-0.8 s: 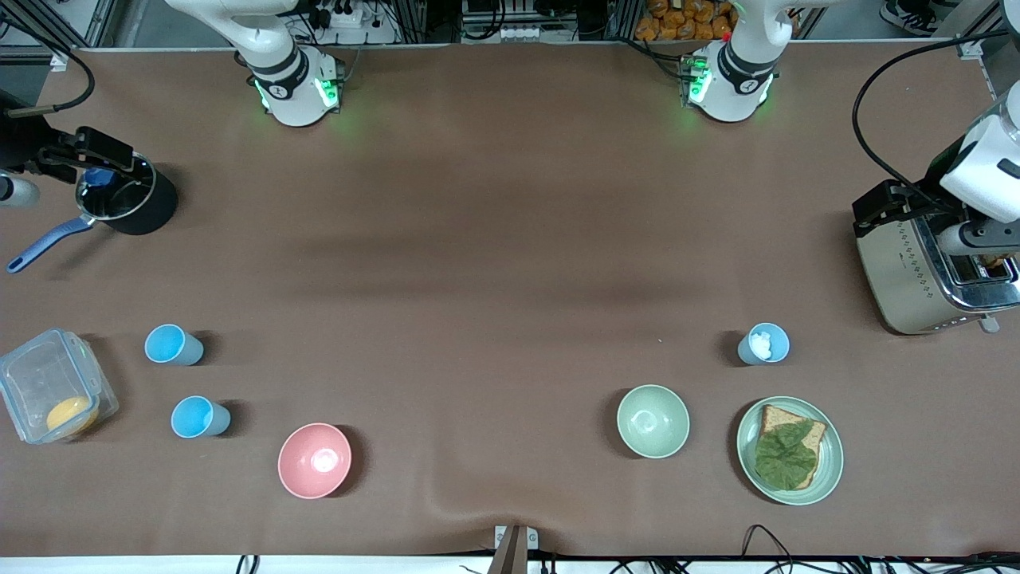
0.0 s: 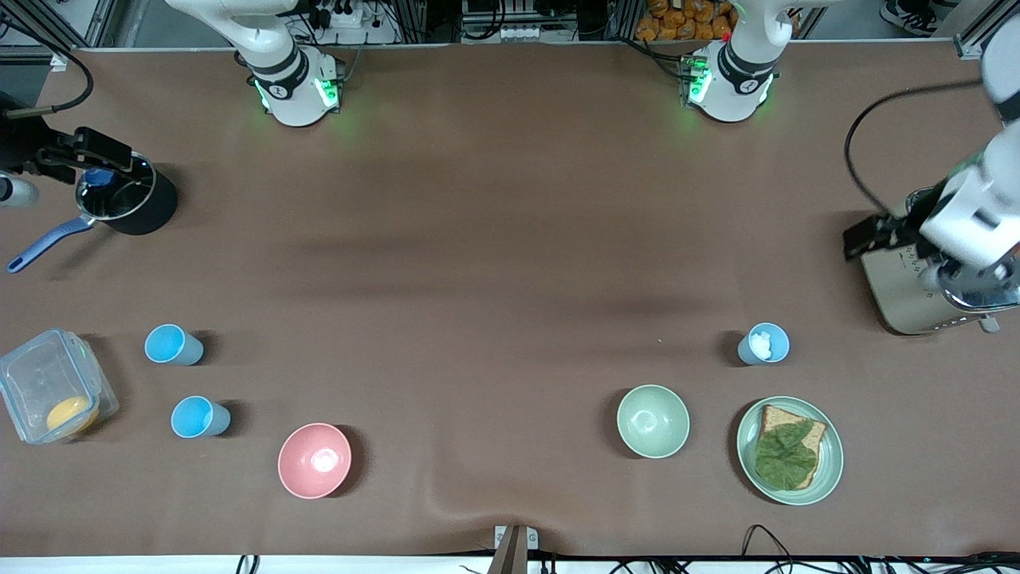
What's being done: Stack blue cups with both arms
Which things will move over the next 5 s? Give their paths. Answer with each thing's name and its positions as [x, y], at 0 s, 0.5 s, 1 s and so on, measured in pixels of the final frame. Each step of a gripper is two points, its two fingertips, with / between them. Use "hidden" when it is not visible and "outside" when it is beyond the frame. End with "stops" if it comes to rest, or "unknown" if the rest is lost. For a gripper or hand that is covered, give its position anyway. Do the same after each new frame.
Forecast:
bright blue cup: [172, 346] [172, 346] [172, 346] [174, 347] [175, 348] [174, 351] [172, 355] [189, 348] [240, 335] [302, 332] [354, 326]
pale blue cup with white contents: [763, 344] [763, 344] [763, 344] [763, 344] [763, 344] [739, 343] [685, 339] [578, 312] [508, 290] [490, 280] [483, 273]
robot's left gripper: [850, 256]/[915, 254] [814, 309]/[868, 306] [794, 313]/[842, 310] [784, 335]/[829, 331] [776, 346]/[808, 344] [776, 346]/[778, 346] [703, 341]/[705, 341] [589, 307]/[591, 307] [519, 284]/[520, 284] [504, 273]/[505, 272] [488, 267]/[505, 261]
robot's right gripper: [79, 179]/[140, 176] [85, 240]/[138, 233] [140, 322]/[182, 307] [160, 344]/[199, 326] [176, 344]/[204, 330] [185, 339]/[187, 337] [180, 344]/[182, 342] [196, 332]/[198, 330] [251, 319]/[253, 318] [310, 315]/[312, 314] [374, 310]/[376, 309]

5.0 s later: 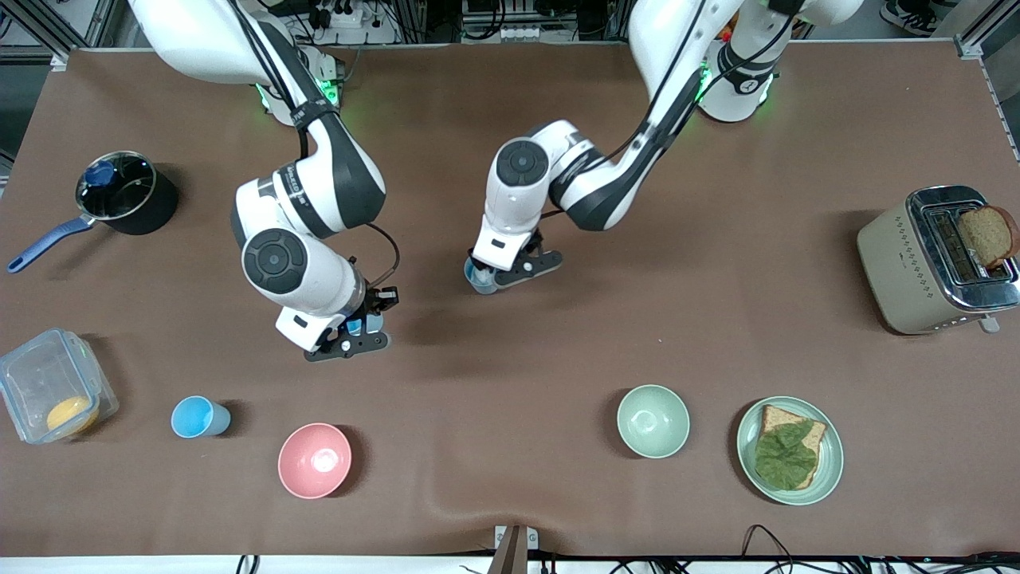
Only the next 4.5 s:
bright blue cup: [359, 325] [432, 291] [469, 271] [477, 265] stops
robot's left gripper: [490, 268]/[510, 261] [617, 291]/[667, 269] [772, 284]/[828, 260] [850, 281]/[910, 265] [858, 263]/[919, 249] [856, 259]/[917, 246] [854, 257]/[916, 244] stops
robot's right gripper: [373, 310]/[375, 310] [416, 293]/[418, 293] [491, 255]/[493, 254] [490, 258]/[492, 257] [494, 253]/[497, 252] [481, 255]/[507, 250] [409, 272]/[458, 267] [251, 275]/[307, 268] [105, 234]/[166, 231] [49, 201]/[112, 196]

